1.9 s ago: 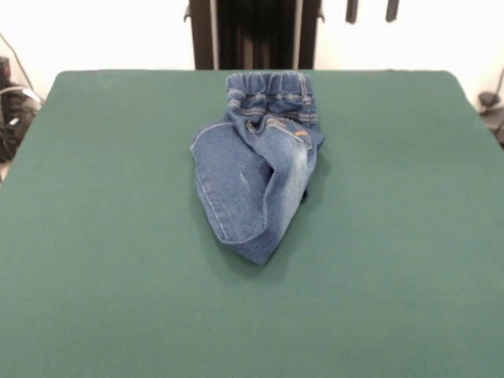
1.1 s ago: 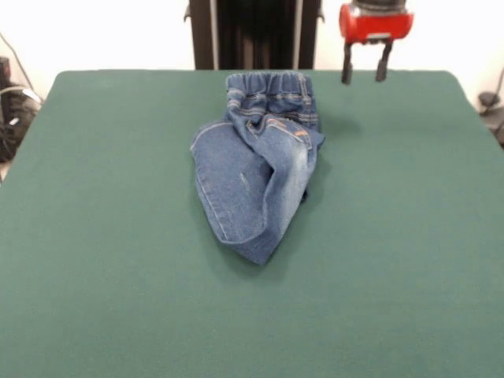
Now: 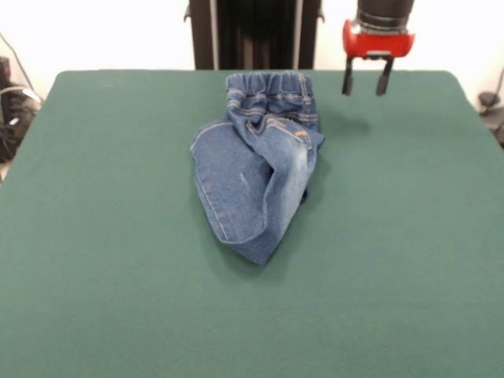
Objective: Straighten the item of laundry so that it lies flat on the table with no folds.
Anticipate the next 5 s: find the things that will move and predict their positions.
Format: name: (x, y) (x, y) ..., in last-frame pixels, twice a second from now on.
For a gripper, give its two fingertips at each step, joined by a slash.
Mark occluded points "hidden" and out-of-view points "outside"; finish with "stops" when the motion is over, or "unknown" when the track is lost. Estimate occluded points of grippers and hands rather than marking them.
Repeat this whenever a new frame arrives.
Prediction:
blue jeans: (260, 160) (260, 160) (260, 160) (258, 164) (261, 158) (262, 157) (254, 155) (254, 155) (254, 154) (254, 153) (254, 150)
gripper: (374, 95)/(349, 94) (365, 76)/(339, 72) (309, 99)/(284, 92) (281, 120)/(260, 111) (301, 107)/(282, 96) (304, 87)/(286, 76) (271, 93)/(255, 81) (270, 101)/(255, 90) (272, 100)/(257, 89) (274, 91)/(259, 80) (273, 88)/(258, 78)

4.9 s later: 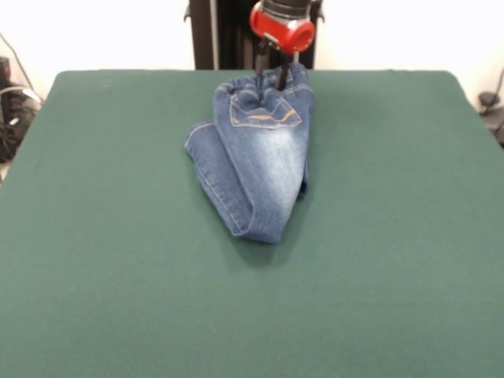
blue jeans: (254, 151) (254, 146) (254, 144) (254, 144) (255, 145) (266, 134) (294, 97) (335, 65) (376, 39) (395, 20) (402, 16)
gripper: (273, 88)/(258, 78) (269, 93)/(254, 84) (266, 95)/(256, 89) (266, 95)/(256, 90) (275, 87)/(267, 84) (314, 47)/(314, 47) (345, 2)/(345, 2) outside outside outside outside

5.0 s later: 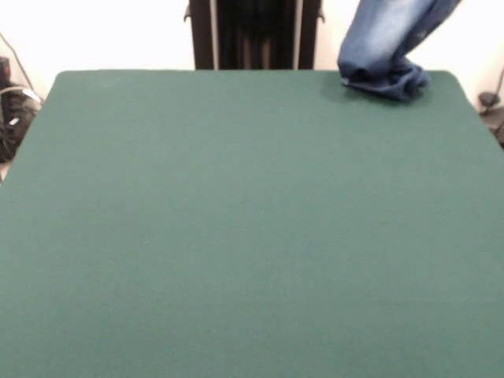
blue jeans: (402, 16) (423, 17) (433, 21) (452, 30) (460, 31) (464, 30) (469, 28) (485, 34) (484, 42) (485, 49) (490, 65)

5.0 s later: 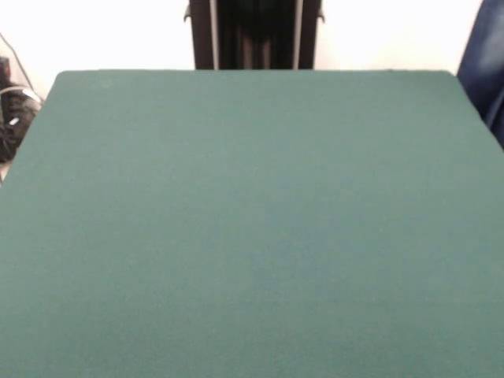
blue jeans: (490, 65) (495, 90) (500, 121) (501, 130) (496, 109) (492, 98) (489, 97) (482, 103) (470, 110) (456, 123) (445, 135)
gripper: outside outside outside outside outside outside (488, 57)/(488, 56) (433, 69)/(432, 69) (385, 75)/(384, 75) (349, 81)/(349, 81) (321, 92)/(321, 92)

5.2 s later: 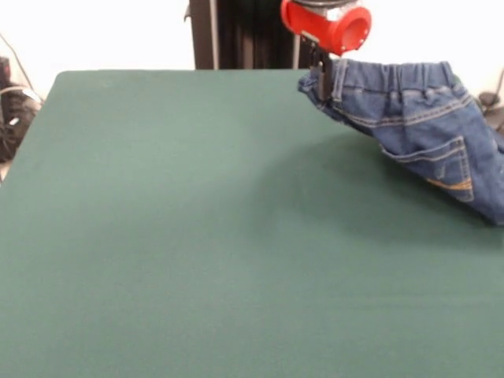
blue jeans: (441, 139) (437, 144) (434, 149) (424, 155) (403, 161) (395, 166) (386, 170) (359, 174) (332, 176) (315, 176) (302, 177)
gripper: (317, 100)/(317, 99) (308, 108)/(307, 108) (301, 119)/(301, 119) (279, 129)/(278, 129) (253, 136)/(252, 136) (246, 149)/(245, 149) (230, 153)/(230, 153) (187, 161)/(187, 160) (150, 163)/(150, 162) (133, 162)/(132, 162) (114, 165)/(114, 165)

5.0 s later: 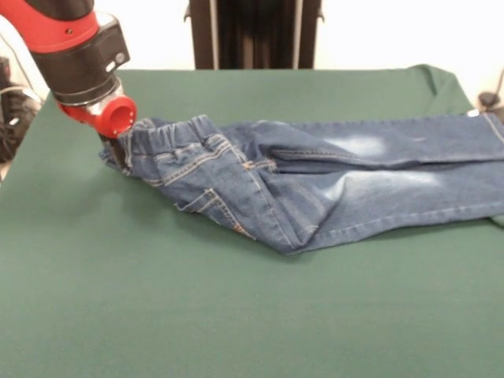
blue jeans: (302, 177) (284, 181) (267, 183) (250, 186) (240, 187) (239, 188) (236, 189) (231, 190) (229, 191) stops
gripper: (119, 163)/(119, 163) (99, 168)/(99, 168) (78, 170)/(78, 170) (58, 171)/(58, 171) (45, 174)/(45, 173) (45, 174)/(45, 173) (39, 179)/(39, 179) (34, 184)/(34, 184) (33, 189)/(33, 188) (35, 199)/(20, 185) (10, 193)/(10, 193)

